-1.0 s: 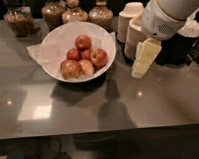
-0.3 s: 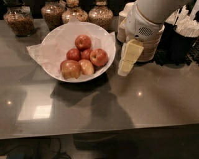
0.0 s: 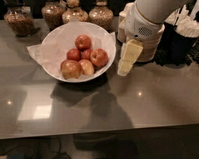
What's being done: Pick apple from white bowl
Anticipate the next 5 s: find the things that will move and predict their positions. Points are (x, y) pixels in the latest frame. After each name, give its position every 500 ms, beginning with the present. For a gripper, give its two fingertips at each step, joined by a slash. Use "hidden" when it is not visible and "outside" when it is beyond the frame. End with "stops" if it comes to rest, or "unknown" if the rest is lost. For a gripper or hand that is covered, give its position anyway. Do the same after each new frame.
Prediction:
robot gripper: (122, 75)/(121, 25) (113, 74)/(112, 27) (103, 73)/(100, 29) (100, 69)/(98, 36) (98, 65)/(96, 42) (97, 65)/(96, 43) (97, 67)/(96, 45) (97, 70)/(97, 46) (96, 72)/(97, 47) (96, 72)/(96, 48) (95, 71)/(95, 50)

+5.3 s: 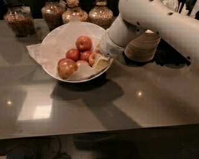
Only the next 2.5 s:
red apple: (97, 59) (97, 57) (97, 52) (98, 43) (102, 23) (102, 25)
robot gripper: (95, 71)/(94, 52) (94, 69)/(94, 50) (94, 64)/(93, 45) (95, 56)/(92, 37) (99, 37)/(95, 17) (99, 39)/(95, 19)

